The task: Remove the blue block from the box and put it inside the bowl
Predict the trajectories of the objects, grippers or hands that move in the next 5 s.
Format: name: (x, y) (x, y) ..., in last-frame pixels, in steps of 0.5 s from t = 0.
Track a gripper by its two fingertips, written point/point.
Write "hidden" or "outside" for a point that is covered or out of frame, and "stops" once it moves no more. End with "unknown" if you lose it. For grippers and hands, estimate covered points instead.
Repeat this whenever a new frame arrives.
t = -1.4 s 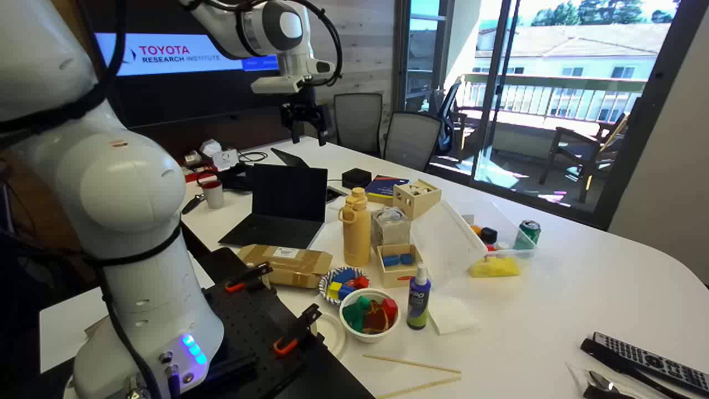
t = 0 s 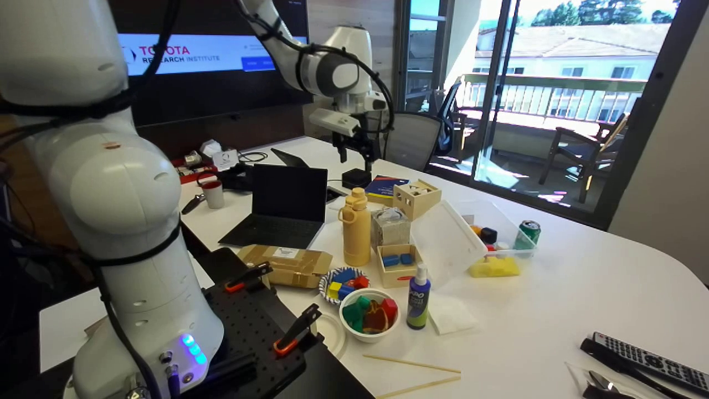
gripper: (367, 170)/(345, 161) (405, 210)/(385, 195) (405, 241)/(389, 224) (404, 259)/(392, 241) (404, 268)/(394, 250) (405, 272)/(394, 254) (404, 273)/(394, 255) (405, 272)/(396, 254) (406, 271)/(397, 252) (406, 271)/(401, 258) (404, 271)/(399, 258)

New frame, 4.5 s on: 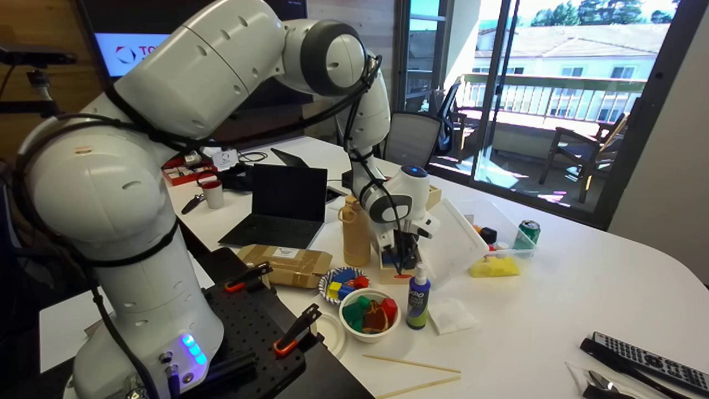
blue block: (395, 258) (395, 258) (393, 258) (394, 261) (393, 261) (389, 259) (383, 257) (377, 255) (372, 264) (367, 284) (370, 290)
gripper: (406, 271)/(400, 257) (405, 271)/(400, 259) (397, 268)/(392, 246) (398, 269)/(394, 247) (397, 274)/(395, 263) (388, 273)/(387, 267) (393, 256)/(392, 251) (389, 248)/(388, 243) (359, 273)/(361, 268) (365, 289)/(368, 283) (370, 294)/(373, 288)

